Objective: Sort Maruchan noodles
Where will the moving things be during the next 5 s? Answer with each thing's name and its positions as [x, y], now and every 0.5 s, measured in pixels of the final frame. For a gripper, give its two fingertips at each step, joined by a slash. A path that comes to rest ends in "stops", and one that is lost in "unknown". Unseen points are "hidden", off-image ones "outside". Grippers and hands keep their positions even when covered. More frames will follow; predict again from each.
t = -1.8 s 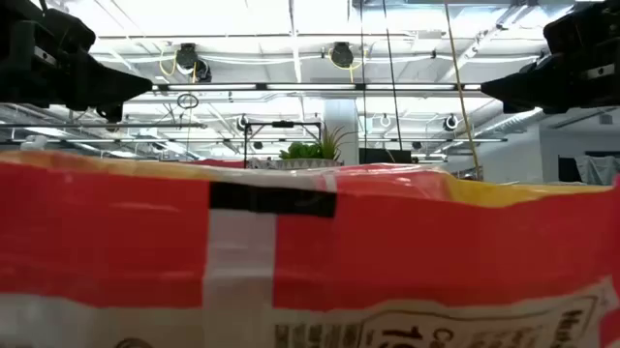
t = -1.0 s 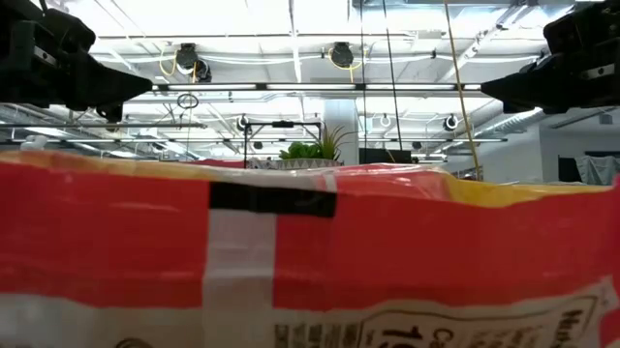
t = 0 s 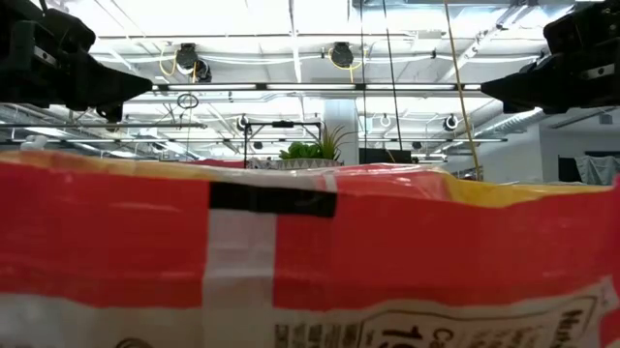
robot's left gripper: [151, 88]/[150, 88] [151, 88]/[150, 88] [151, 88]/[150, 87] [151, 88]/[150, 87] [151, 88]/[150, 87] [151, 88]/[150, 87] [151, 88]/[150, 87] [151, 88]/[150, 87] [151, 86]/[151, 86] [151, 85]/[151, 85] [145, 53]/[145, 53]

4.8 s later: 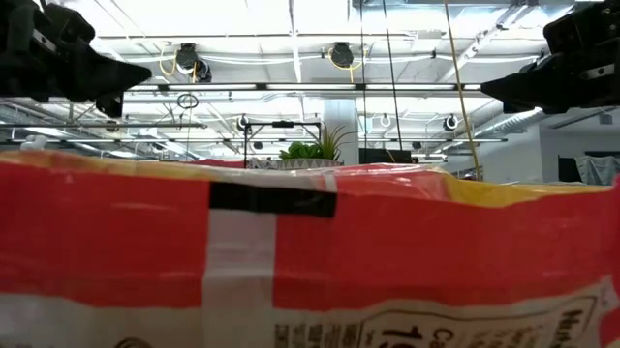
robot's left gripper: [150, 72]/[149, 72] [151, 31]/[151, 31] [185, 38]/[184, 37] [220, 39]/[220, 39] [231, 38]/[231, 37] [230, 44]/[230, 44] [231, 43]/[230, 43] [231, 43]/[230, 43] [234, 33]/[234, 33] [235, 30]/[235, 30] [235, 13]/[235, 13]
robot's right gripper: [486, 98]/[486, 98] [486, 98]/[486, 98] [486, 97]/[486, 97] [478, 86]/[478, 86] [466, 124]/[466, 124] [462, 155]/[465, 158] [481, 172]/[490, 176] [494, 186]/[506, 191] [498, 212]/[510, 219] [499, 217]/[504, 222] [455, 166]/[455, 166]

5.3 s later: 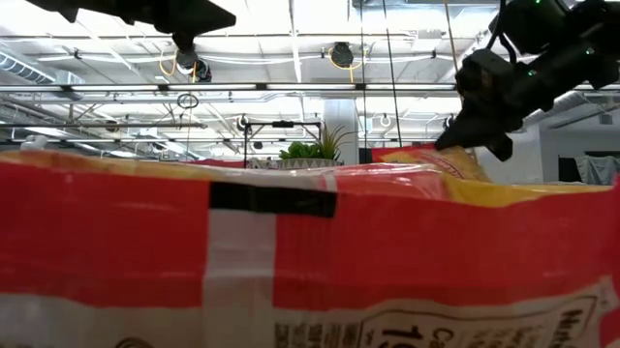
orange chicken ramen packet: [434, 176] [399, 125] [377, 73] [361, 37] [352, 31] [338, 44] [340, 42] [339, 24] [252, 7] hidden hidden
robot's left gripper: [237, 24]/[237, 23] [265, 69]/[263, 54] [288, 62]/[289, 38] [308, 47]/[317, 19] [322, 57]/[335, 27] [327, 33]/outside [333, 17]/outside [333, 0]/outside outside outside outside
robot's right gripper: [437, 140]/[437, 140] [407, 67]/[407, 67] [386, 17]/[386, 17] outside outside outside outside outside outside outside outside

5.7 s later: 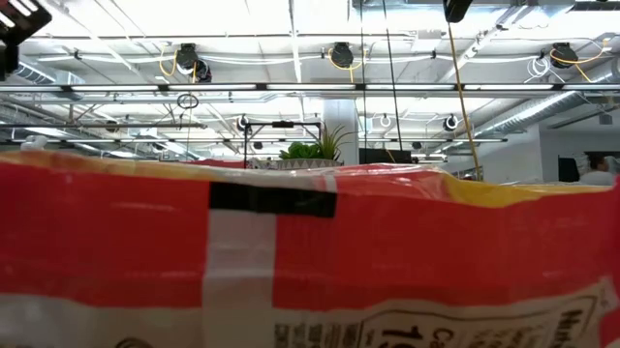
orange chicken ramen packet: [310, 266] [310, 266] [310, 266] [310, 266] [310, 266] [310, 266] [310, 266] [310, 266] [310, 266] [312, 266] [325, 256]
robot's left gripper: outside outside outside outside outside outside [53, 44]/[20, 14] outside [126, 6]/outside [133, 8]/outside [135, 6]/outside
robot's right gripper: outside outside outside outside outside outside outside outside/[359, 44] [376, 68]/[372, 135] [360, 116]/[356, 171] [368, 186]/[368, 233]

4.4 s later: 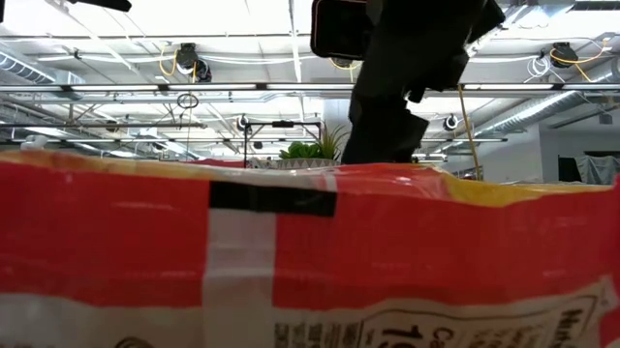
orange chicken ramen packet: [310, 266] [318, 268] [354, 208] [389, 271] [389, 271] [389, 271] [360, 279] [330, 269] [323, 250] [319, 225] [313, 194]
robot's left gripper: [132, 7]/outside [135, 8]/outside [136, 4]/outside [136, 4]/outside [136, 5]/outside [135, 5]/outside [136, 4]/outside [137, 3]/outside [137, 2]/outside [136, 3]/outside [145, 10]/outside
robot's right gripper: [360, 90]/[354, 149] [370, 183]/[370, 234] [357, 191]/[355, 206] [324, 156]/[324, 156] [318, 87]/[318, 87] [351, 135]/[353, 168] [332, 182]/[338, 245] [321, 203]/[322, 222] [307, 213]/[307, 214] [294, 112]/[294, 112] [312, 75]/[312, 75]

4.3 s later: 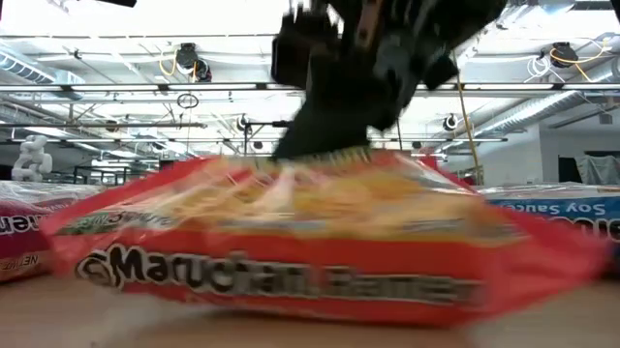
orange chicken ramen packet: [322, 238] [316, 207] [309, 176] [303, 145] [304, 145] [304, 146] [295, 136] [251, 84] [206, 32] [179, 1] hidden
robot's left gripper: [137, 2]/outside [135, 6]/outside [186, 28]/[182, 10] [232, 66]/[226, 40] [250, 94]/[238, 54] [270, 151]/[256, 109] [282, 140]/[277, 116] [279, 132]/[276, 122] [236, 0]/outside outside outside
robot's right gripper: [286, 142]/[286, 142] [309, 87]/[309, 87] [311, 78]/[311, 78] [313, 83]/[313, 83] [314, 81]/[314, 81] [314, 82]/[314, 82] [313, 80]/[313, 80] [309, 72]/[310, 77] outside/[343, 3] outside outside/[382, 14]

